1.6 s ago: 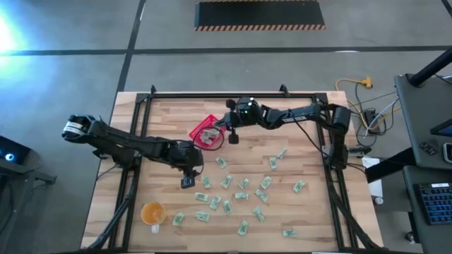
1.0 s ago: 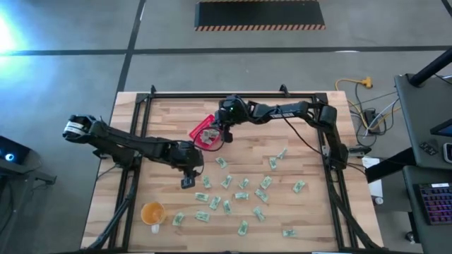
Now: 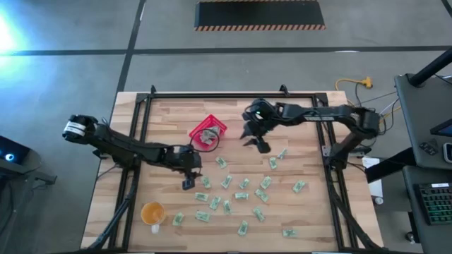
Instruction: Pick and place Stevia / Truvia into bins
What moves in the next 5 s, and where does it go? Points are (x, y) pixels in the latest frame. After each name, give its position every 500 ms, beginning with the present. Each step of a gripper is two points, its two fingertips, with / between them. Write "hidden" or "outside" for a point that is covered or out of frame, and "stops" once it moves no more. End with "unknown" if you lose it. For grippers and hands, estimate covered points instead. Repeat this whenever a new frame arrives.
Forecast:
green sweetener packet: (206, 182) (207, 182) (207, 176) (207, 160) (206, 143) (206, 134) stops
green sweetener packet: (221, 162) (221, 162) (221, 162) (221, 162) (221, 162) (221, 162) (221, 162) (222, 162) (226, 162) (231, 159) (228, 149)
robot's left gripper: (202, 168)/(202, 175) (205, 174)/(205, 180) (207, 178)/(207, 180) (206, 171)/(206, 171) (202, 139)/(202, 139) (200, 130)/(201, 133) (198, 125)/(202, 133) (195, 125)/(199, 133) (194, 129)/(197, 138) stops
robot's right gripper: (244, 146)/(241, 140) (260, 149)/(257, 144) (262, 149)/(260, 144) (261, 149)/(259, 143) (251, 157)/(249, 152) (232, 164)/(229, 159) (223, 168)/(221, 163) (222, 166)/(220, 161) (229, 165)/(227, 160) (233, 161)/(232, 160) (221, 148)/(221, 148)

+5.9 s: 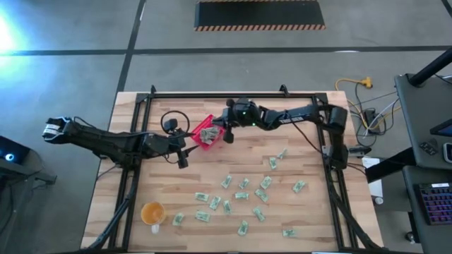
green sweetener packet: (214, 121) (210, 121) (209, 131) stops
green sweetener packet: (202, 197) (202, 197) (202, 197) (202, 197) (202, 197) (203, 196) (203, 190) (206, 151) (206, 131) stops
robot's left gripper: (196, 135)/(199, 144) (196, 136)/(199, 145) (198, 161)/(197, 170) (201, 173)/(200, 182) (200, 190)/(198, 199) (200, 192)/(198, 197) (200, 188)/(200, 189) (202, 147)/(202, 147) (200, 128)/(200, 128) (199, 125)/(200, 130) (199, 124)/(201, 131)
robot's right gripper: (212, 122)/(212, 122) (208, 124)/(209, 121) (227, 142)/(226, 136) (246, 165)/(244, 161) (248, 168)/(247, 165) (250, 168)/(248, 165) (251, 167)/(249, 164) (250, 162)/(249, 159) (250, 161)/(249, 158) (251, 160)/(250, 157) (266, 151)/(267, 149)

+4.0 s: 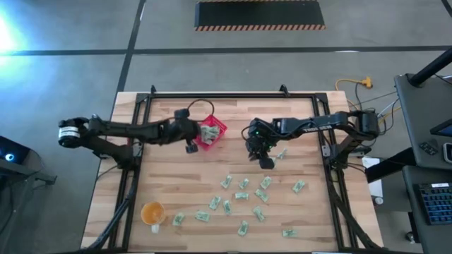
green sweetener packet: (273, 163) (271, 162) (270, 162) (269, 162) hidden hidden hidden hidden hidden hidden (221, 128)
robot's left gripper: (200, 128)/(200, 128) (199, 125)/(200, 130) (199, 124)/(201, 131) (199, 124)/(201, 131) (199, 124)/(201, 131) (199, 124)/(201, 131) (199, 124)/(201, 131) (199, 124)/(201, 131) (199, 124)/(201, 131) (192, 124)/(194, 131) (193, 130)/(195, 137)
robot's right gripper: (250, 161)/(249, 158) (251, 160)/(250, 157) (266, 151)/(267, 149) (270, 157)/(271, 154) (274, 162)/(275, 160) (271, 164)/(271, 160) (272, 166)/(272, 160) (273, 165)/(273, 161) (260, 159)/(260, 159) (231, 137)/(231, 137) (220, 125)/(220, 125)

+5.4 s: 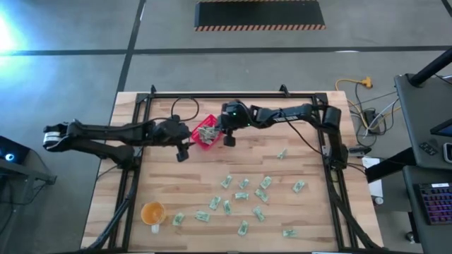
green sweetener packet: (203, 217) (203, 217) (203, 217) (203, 217) hidden hidden hidden hidden hidden hidden (213, 131)
robot's left gripper: (193, 134)/(195, 142) (195, 144)/(196, 152) (196, 169)/(195, 176) (201, 190)/(199, 198) (207, 210)/(205, 218) (208, 211)/(206, 220) (207, 215)/(205, 222) (207, 215)/(207, 217) (212, 171)/(211, 171) (205, 130)/(205, 130) (206, 125)/(206, 125)
robot's right gripper: (214, 130)/(214, 129) (218, 132)/(217, 125) (239, 152)/(235, 146) (254, 154)/(250, 148) (265, 154)/(261, 148) stops

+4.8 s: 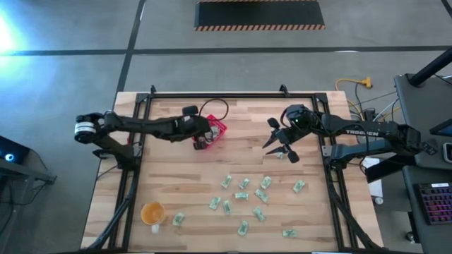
robot's left gripper: (205, 124)/(205, 125) (207, 127)/(207, 129) (209, 129)/(211, 136) stops
robot's right gripper: (266, 154)/(263, 149) (265, 154)/(263, 149) (270, 149)/(269, 145) (276, 151)/(276, 147) (279, 150)/(280, 146) (276, 149)/(277, 145) (280, 150)/(282, 147) (284, 149)/(285, 147) (290, 152)/(291, 150) (287, 159)/(288, 156) (286, 163)/(286, 160)

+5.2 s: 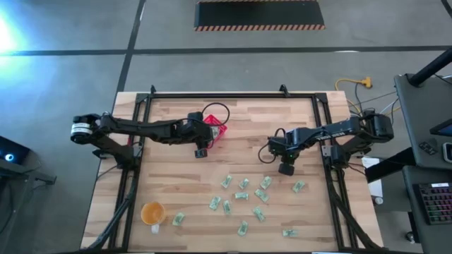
green sweetener packet: hidden hidden hidden (234, 140) (223, 132) (214, 126) (213, 127) stops
robot's left gripper: (210, 130)/(211, 138) (210, 130)/(211, 138) (204, 132)/(205, 139) (199, 141)/(200, 149) (198, 142)/(199, 150) (198, 142)/(199, 150) (197, 146)/(198, 154) (195, 172)/(194, 180) (194, 196)/(193, 204) (189, 209)/(190, 217) (184, 211)/(185, 220)
robot's right gripper: (285, 161)/(286, 160) (283, 159)/(283, 159) (252, 149)/(252, 149) (234, 134)/(234, 134) (219, 118)/(219, 118) (216, 121)/(217, 121) (224, 127)/(224, 122) (246, 155)/(244, 151) (257, 160)/(255, 156) stops

